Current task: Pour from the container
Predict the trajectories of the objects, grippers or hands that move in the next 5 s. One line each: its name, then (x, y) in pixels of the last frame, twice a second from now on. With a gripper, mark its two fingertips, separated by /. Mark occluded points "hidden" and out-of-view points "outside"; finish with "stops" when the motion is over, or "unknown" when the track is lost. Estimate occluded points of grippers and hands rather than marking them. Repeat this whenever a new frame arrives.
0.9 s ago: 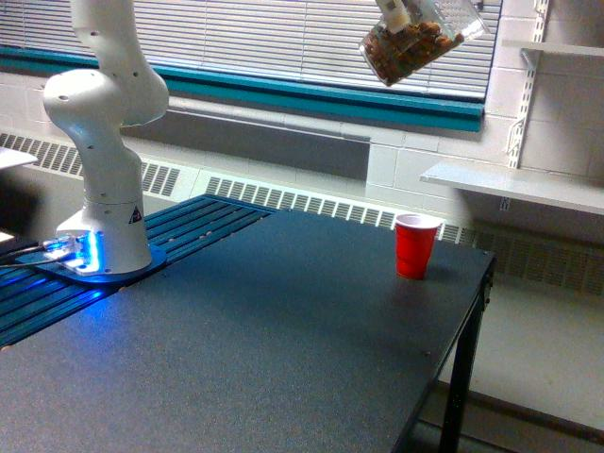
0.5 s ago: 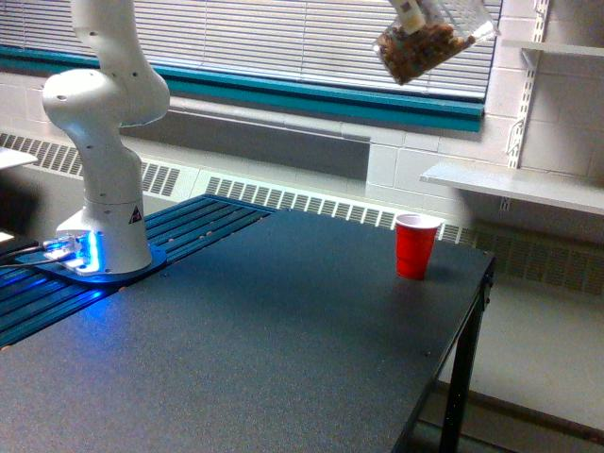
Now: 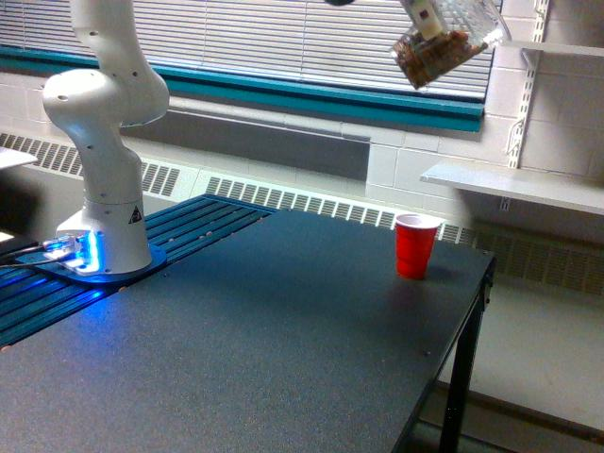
clear plastic container: (451, 39) (464, 66) (458, 87) (441, 118) (420, 147) (404, 163) (394, 172) (391, 181) (394, 186) stops
brown food pieces: (435, 57) (451, 86) (447, 105) (428, 135) (407, 161) (391, 175) (381, 183) (378, 191) (382, 196) (386, 198) (391, 198)
gripper: (443, 47)/(444, 49) (457, 75)/(457, 77) (456, 94)/(455, 95) (437, 129)/(435, 129) (416, 154)/(414, 155) (399, 169)/(397, 170) (390, 176)/(388, 176) (385, 187)/(383, 187) (391, 191)/(388, 192) stops

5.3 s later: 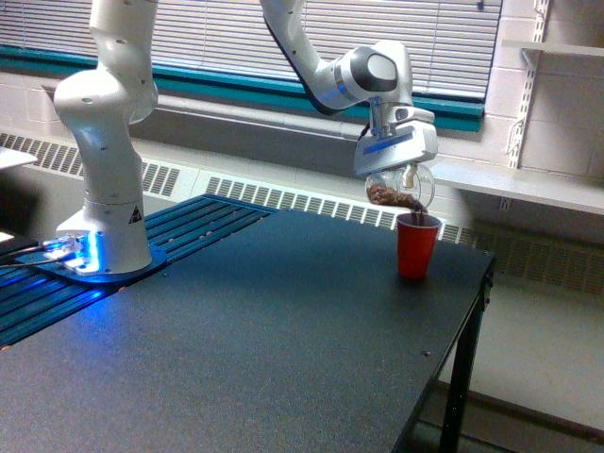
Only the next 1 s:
brown food pieces: (394, 198) (405, 214) (416, 230)

